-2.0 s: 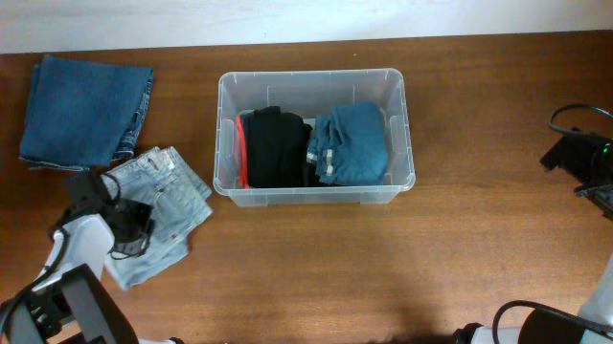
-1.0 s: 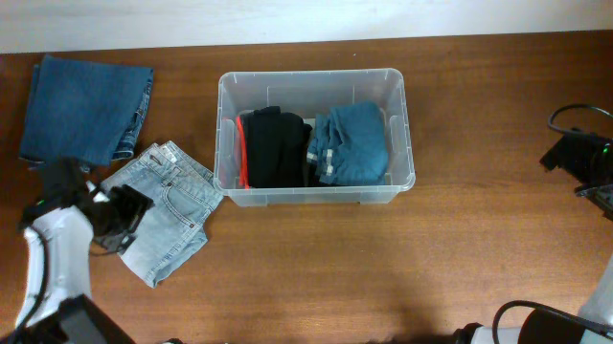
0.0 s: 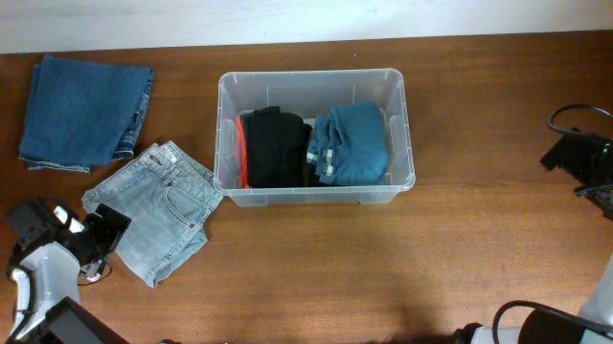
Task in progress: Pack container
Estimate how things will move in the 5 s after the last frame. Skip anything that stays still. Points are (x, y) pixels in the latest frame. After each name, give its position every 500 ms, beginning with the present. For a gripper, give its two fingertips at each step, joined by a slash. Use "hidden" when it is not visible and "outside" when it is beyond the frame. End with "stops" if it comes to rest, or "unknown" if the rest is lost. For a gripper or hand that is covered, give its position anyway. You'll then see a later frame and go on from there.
light blue folded jeans: (157, 209) (157, 209) (157, 209) (160, 207) (165, 201) (169, 198) (163, 196) (125, 194) (129, 153) (205, 140) (280, 127)
robot's left gripper: (105, 258)/(127, 219) (116, 258)/(137, 221) (117, 249)/(138, 214) (123, 229)/(139, 197) (135, 226)/(147, 201) (144, 218)/(145, 217) (148, 214)/(148, 213) (112, 182)/(114, 180) (115, 149)/(117, 148) (177, 78)/(178, 78) (319, 74)/(321, 73)

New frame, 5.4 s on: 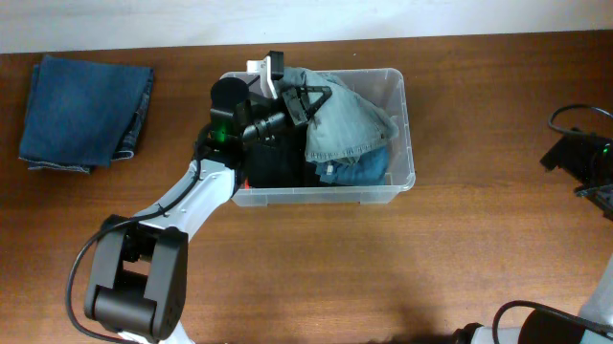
light blue folded jeans: (340, 117) (335, 125) (329, 134) (324, 142) (304, 145) stops
robot's left gripper: (330, 91)/(331, 90) (346, 119)/(347, 119) (330, 124)/(332, 124) (302, 116)/(304, 114) (277, 78)/(274, 80) (260, 59)/(258, 59) (190, 105)/(188, 62) (130, 177)/(162, 146) (176, 96)/(176, 96) (281, 126)/(281, 126) (282, 151)/(282, 151)

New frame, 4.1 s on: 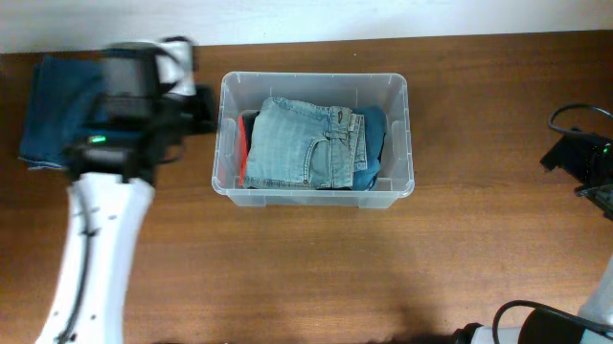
robot's left gripper: (219, 101)/(219, 101) (282, 134)/(282, 134) (282, 151)/(282, 151) (282, 122)/(282, 122) (278, 134)/(278, 134) (308, 149)/(308, 149) (328, 174)/(328, 174) (310, 136)/(312, 136) (273, 130)/(275, 130) (266, 130)/(267, 130) (329, 159)/(332, 160)

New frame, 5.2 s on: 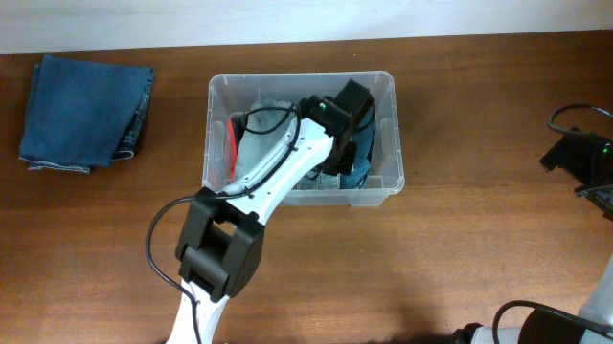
dark blue folded jeans: (85, 113) (85, 113) (85, 113) (85, 113) (85, 113) (86, 114) (89, 132) (93, 157) stops
robot's left gripper: (326, 165)/(330, 166) (310, 145)/(327, 149) (157, 113)/(212, 99) (74, 83)/(75, 82) (90, 122)/(90, 122) (77, 151)/(77, 151) (90, 179)/(90, 179) (96, 202)/(96, 202) (108, 169)/(108, 168) (69, 146)/(70, 146) (81, 167)/(82, 167)

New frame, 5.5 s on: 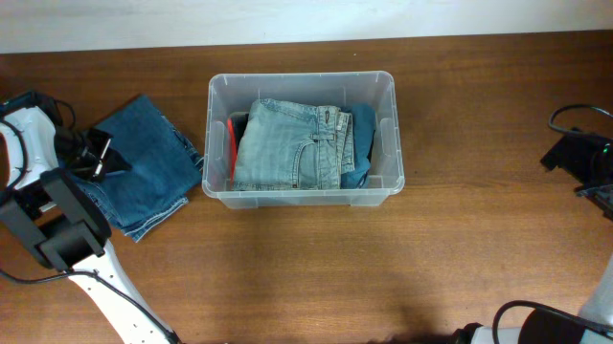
dark blue folded jeans: (129, 167) (129, 167) (129, 174) (129, 181) (129, 187) (128, 188) (126, 189) (126, 189) (126, 189) (121, 191) (108, 196)
robot's left gripper: (132, 166)/(132, 166) (109, 131)/(109, 130) (84, 139)/(85, 139) (93, 178)/(93, 178) (86, 208)/(86, 208) (66, 207)/(66, 207) (112, 142)/(112, 142) (149, 154)/(149, 154) (159, 178)/(159, 178) (158, 170)/(158, 170) (133, 159)/(133, 159)

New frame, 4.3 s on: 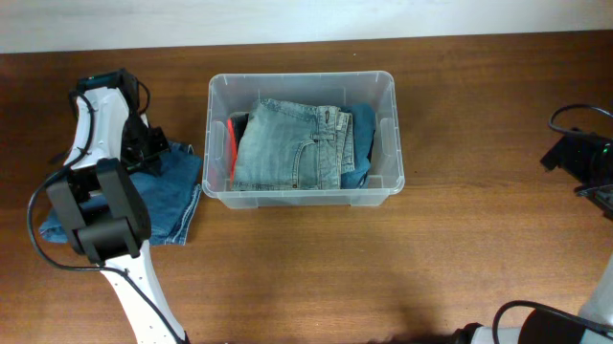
dark blue folded jeans: (126, 189) (113, 194) (100, 200) (94, 204) stops
robot's left gripper: (159, 174)/(159, 174) (154, 164)/(154, 164) (100, 170)/(100, 170) (94, 151)/(99, 142) (56, 148)/(62, 137) (7, 240)/(12, 224) outside (23, 277)/(40, 250) (32, 261)/(47, 236) (40, 264)/(54, 239) (47, 259)/(60, 234)

